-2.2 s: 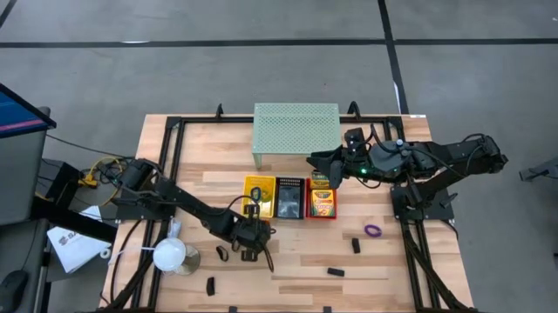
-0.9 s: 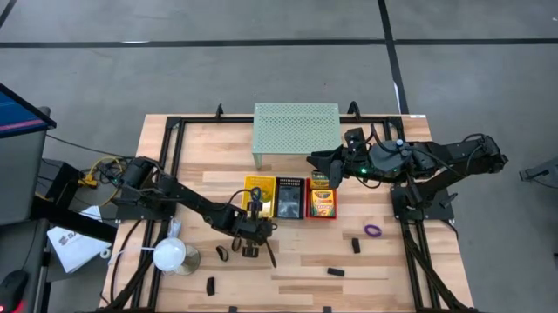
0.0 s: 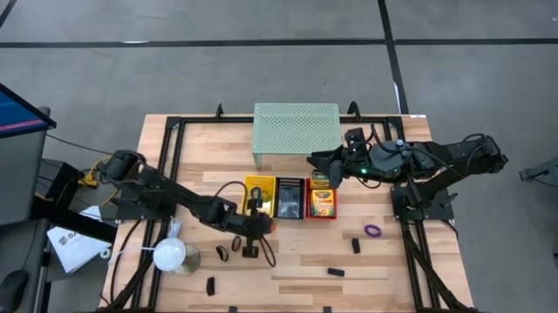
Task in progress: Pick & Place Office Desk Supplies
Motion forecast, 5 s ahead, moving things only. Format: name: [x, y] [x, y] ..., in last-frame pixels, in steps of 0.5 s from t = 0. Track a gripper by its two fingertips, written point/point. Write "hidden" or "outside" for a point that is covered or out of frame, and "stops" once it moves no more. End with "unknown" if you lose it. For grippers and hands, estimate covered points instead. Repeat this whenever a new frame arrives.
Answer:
orange hair tie: [270, 226] [263, 206] hidden hidden hidden [256, 208] stops
robot's left gripper: [270, 232]/[270, 232] [268, 210]/[268, 210] [264, 193]/[264, 193] [260, 198]/[261, 201] [260, 183]/[264, 192] [244, 158]/[248, 167] [244, 164]/[247, 174] [245, 164]/[249, 173] [245, 155]/[249, 163] [255, 159]/[260, 165] [257, 157]/[262, 164]
robot's right gripper: [307, 158]/[312, 154] [307, 158]/[312, 154] [307, 160]/[311, 156] [309, 164]/[312, 160] [327, 180]/[333, 177] [346, 220]/[355, 217] [358, 241]/[367, 238] [379, 255]/[389, 252] [372, 232]/[379, 228] [370, 232]/[375, 227] [367, 234]/[373, 229]

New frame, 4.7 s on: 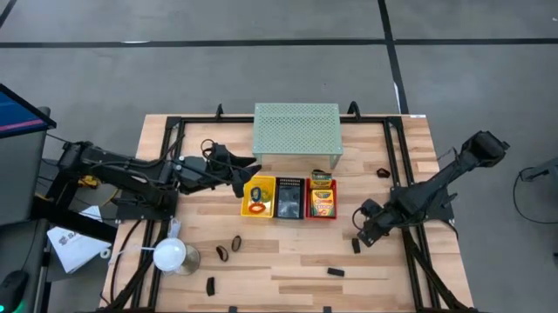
purple hair tie: hidden hidden [350, 224] [336, 207] [317, 185] [309, 179] [306, 176] [297, 181] stops
robot's left gripper: [257, 159]/[262, 165] [258, 157]/[262, 163] [259, 161]/[263, 167] [275, 180]/[276, 186] [299, 186]/[297, 190] [302, 177]/[300, 183] [302, 179]/[300, 184] [303, 185]/[300, 189] [301, 191]/[301, 191] [301, 191]/[301, 192] [300, 187]/[294, 197]
robot's right gripper: [366, 235]/[372, 230] [369, 232]/[372, 229] [352, 228]/[352, 228] [330, 196]/[330, 196] [317, 182]/[317, 182] [310, 175]/[310, 175] [306, 173]/[306, 173] [296, 175]/[296, 175] [296, 176]/[296, 176] [297, 179]/[297, 179] [297, 181]/[297, 181]

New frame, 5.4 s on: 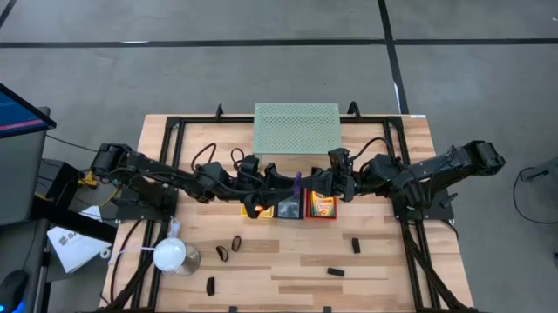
purple hair tie: [297, 183] [297, 182] [297, 181] [298, 180] [297, 183] [272, 171] [261, 175] [262, 191] hidden hidden [262, 207]
robot's left gripper: [298, 183]/[294, 192] [299, 185]/[296, 192] [298, 187]/[298, 188] [298, 186]/[298, 186] [300, 192]/[300, 193] [268, 166]/[268, 166] [263, 202]/[264, 203] [258, 207]/[258, 207] [261, 199]/[261, 199] [257, 197]/[263, 200] [257, 180]/[268, 186]
robot's right gripper: [297, 181]/[297, 181] [296, 178]/[296, 178] [295, 178]/[295, 178] [296, 179]/[296, 179] [300, 178]/[295, 177] [297, 197]/[294, 195] [306, 175]/[309, 173] [333, 175]/[336, 173] [331, 181]/[335, 179] [332, 182]/[336, 180] [341, 192]/[346, 190]

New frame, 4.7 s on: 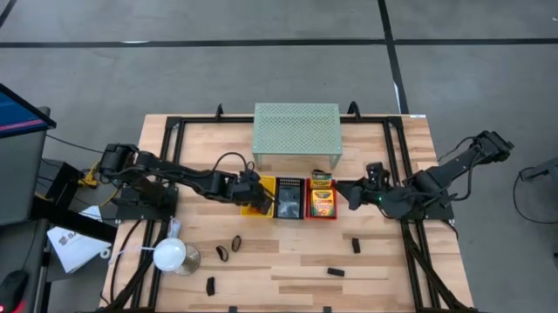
robot's left gripper: [256, 195]/[265, 199] [259, 169]/[268, 175] [260, 151]/[267, 156] [264, 153]/[271, 158] [265, 153]/[271, 159] [266, 156]/[272, 162] [268, 159]/[273, 164] [269, 157]/[274, 163] [270, 156]/[275, 163] [272, 159]/[276, 167] [273, 164]/[276, 171]
robot's right gripper: [333, 184]/[337, 182] [354, 195]/[362, 195] [379, 174]/[388, 175] [381, 148]/[388, 153] [379, 168]/[384, 175] [377, 172]/[380, 177] [379, 176]/[381, 180] [377, 174]/[377, 174] [373, 165]/[376, 171] [378, 165]/[385, 178] [379, 170]/[387, 182]

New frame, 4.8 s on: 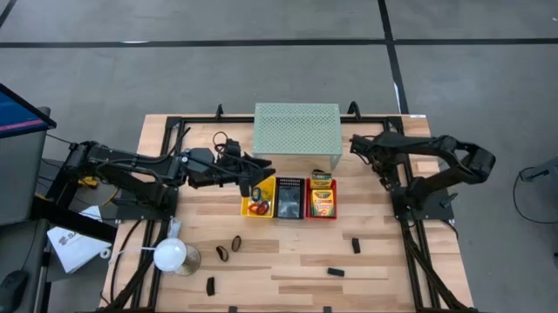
black hair clip: hidden hidden hidden hidden hidden [346, 137] [336, 177] [299, 200] [293, 196] [292, 197] [293, 200]
robot's left gripper: [273, 162]/[276, 170] [273, 165]/[276, 171] [274, 165]/[276, 170] [274, 165]/[276, 169] [274, 164]/[276, 169] [275, 180]/[275, 187] [279, 172]/[278, 177] [298, 182]/[295, 186] [297, 191]/[292, 195] stops
robot's right gripper: [378, 167]/[385, 180] [380, 171]/[387, 183] [380, 173]/[382, 176] [389, 169]/[389, 169] [372, 139]/[372, 140] [340, 137]/[340, 137] [331, 180]/[331, 180] [296, 205]/[296, 205] [286, 200]/[286, 200] [285, 195]/[285, 195] [286, 202]/[286, 202]

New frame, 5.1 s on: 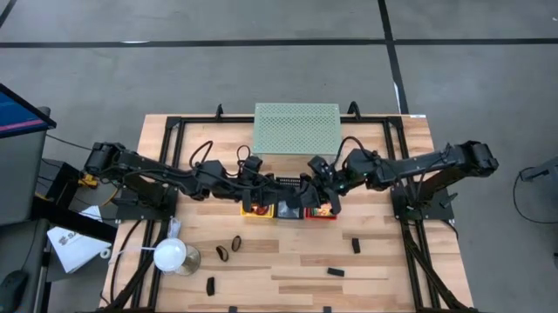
black hair clip: [293, 201] [293, 202] [292, 200] [291, 198] [288, 195] [278, 198] [265, 204] [269, 209] [283, 207] [286, 204] [287, 204]
robot's left gripper: [296, 191]/[293, 194] [296, 190]/[293, 193] [296, 190]/[293, 193] [295, 191]/[295, 191] [295, 190]/[295, 190] [296, 178]/[296, 178] [258, 183]/[258, 183] [271, 206]/[271, 206] [292, 191]/[292, 191] [289, 189]/[290, 189] [288, 185]/[292, 187]
robot's right gripper: [287, 203]/[287, 203] [287, 204]/[287, 204] [285, 200]/[285, 200] [284, 197]/[284, 197] [283, 198]/[282, 196] [285, 206]/[284, 202] [295, 216]/[298, 211] [311, 207]/[316, 202] [322, 201]/[327, 197] [327, 202]/[333, 198] [327, 202]/[333, 199]

